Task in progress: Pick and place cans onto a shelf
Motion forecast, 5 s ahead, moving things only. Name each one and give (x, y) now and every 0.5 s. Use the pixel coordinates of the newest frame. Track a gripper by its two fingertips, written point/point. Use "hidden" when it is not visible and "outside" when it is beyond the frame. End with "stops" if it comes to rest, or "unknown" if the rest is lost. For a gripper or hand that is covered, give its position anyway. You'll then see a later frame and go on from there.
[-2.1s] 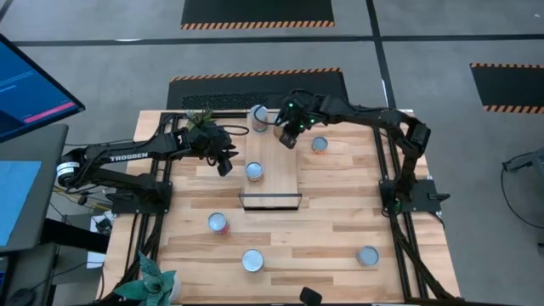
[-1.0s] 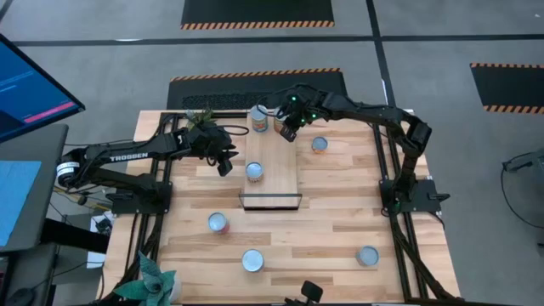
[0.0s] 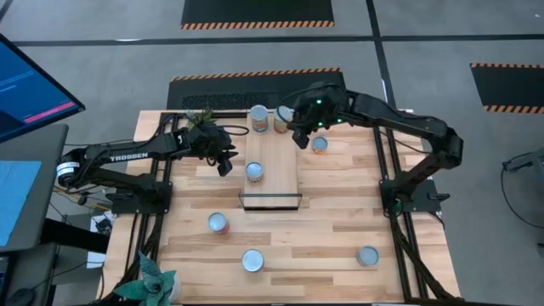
robot's left gripper: (236, 148)/(238, 153) (236, 149)/(238, 153) (233, 153)/(234, 158) (222, 151)/(224, 155) (216, 173)/(218, 178) (207, 186)/(209, 191) (220, 204)/(222, 210) (249, 234)/(251, 238) (244, 245)/(247, 251) (245, 240)/(249, 246) (244, 244)/(249, 250)
robot's right gripper: (286, 128)/(288, 125) (290, 130)/(292, 127) (320, 146)/(322, 143) (334, 158)/(336, 156) (330, 176)/(332, 174) (332, 172)/(333, 169) (332, 172)/(334, 170) (337, 177)/(338, 174) (336, 181)/(337, 178) stops

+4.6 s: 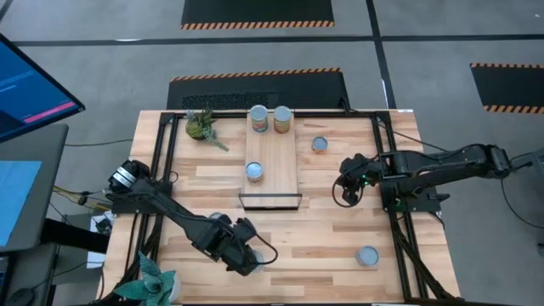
green-labelled can: (252, 261) (252, 261) (252, 261) (252, 261) hidden hidden hidden hidden (254, 131) (256, 134) (258, 138)
robot's left gripper: (245, 242)/(249, 248) (244, 245)/(248, 251) (243, 251)/(247, 258) (244, 253)/(245, 255) (244, 246)/(244, 246) (230, 225)/(230, 225) (225, 188)/(225, 188) (222, 147)/(222, 147) (246, 124)/(246, 124) (260, 132)/(260, 132) (258, 132)/(258, 132)

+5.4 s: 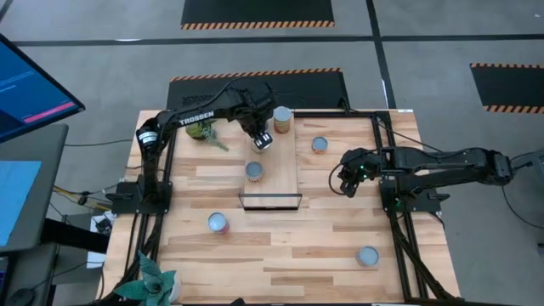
robot's left gripper: (258, 132)/(258, 132) (257, 129)/(258, 132) (256, 140)/(257, 143) (261, 146)/(262, 150) (259, 147)/(260, 151) (257, 143)/(258, 147) (253, 145)/(254, 149) (232, 153)/(233, 157) (223, 151)/(225, 154) (221, 147)/(222, 151) (221, 152)/(222, 155)
robot's right gripper: (337, 177)/(338, 174) (337, 178)/(338, 175) (337, 178)/(338, 175) (339, 178)/(340, 175) (339, 178)/(341, 175) (339, 178)/(341, 175) (336, 172)/(337, 169) (322, 144)/(325, 142) (313, 135)/(316, 133) (315, 137)/(318, 135) (318, 141)/(320, 139)

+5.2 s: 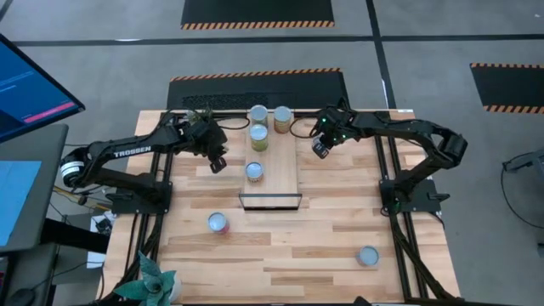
small orange can: (320, 145) (320, 145) hidden (326, 133) (328, 125) hidden (363, 129) (368, 129) stops
robot's right gripper: (320, 142)/(322, 140) (319, 149)/(320, 146) (316, 150)/(317, 147) (328, 124)/(330, 122) (331, 118)/(334, 116) (333, 140)/(335, 138) (361, 117)/(364, 116) (359, 126)/(362, 125) (362, 124)/(363, 123) stops

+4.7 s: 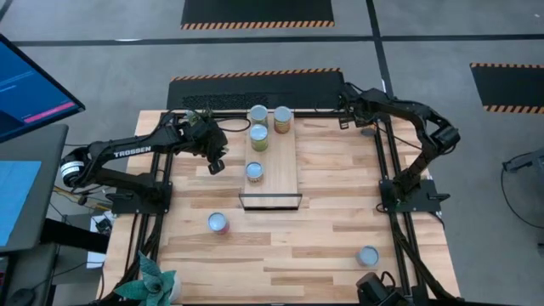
robot's right gripper: (364, 123)/(364, 123) (366, 125)/(366, 125) (351, 138)/(352, 138) (373, 161)/(374, 161) (371, 151)/(374, 150) (371, 144)/(380, 144) (363, 135)/(376, 139) (366, 127)/(379, 131) (367, 122)/(377, 129) (371, 122)/(377, 128) (350, 144)/(354, 145)

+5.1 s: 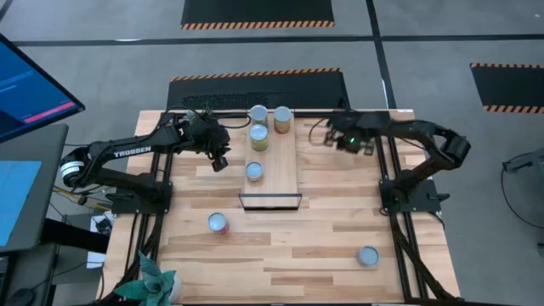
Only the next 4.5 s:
small orange can: hidden hidden (349, 171) (340, 199) (340, 224) hidden hidden hidden (309, 285) (309, 286)
robot's left gripper: (229, 145)/(230, 149) (229, 146)/(230, 149) (229, 146)/(231, 150) (227, 142)/(229, 145) (229, 147)/(230, 150) (235, 180)/(237, 183) (243, 204)/(244, 208) (241, 213)/(241, 217) stops
robot's right gripper: (341, 150)/(346, 151) (355, 139)/(360, 140) (355, 145)/(359, 146) (343, 159)/(348, 158) (352, 187)/(354, 182) (363, 230)/(363, 225) (347, 260)/(348, 254) (333, 286)/(333, 280) (329, 276)/(329, 270) (319, 282)/(320, 274)

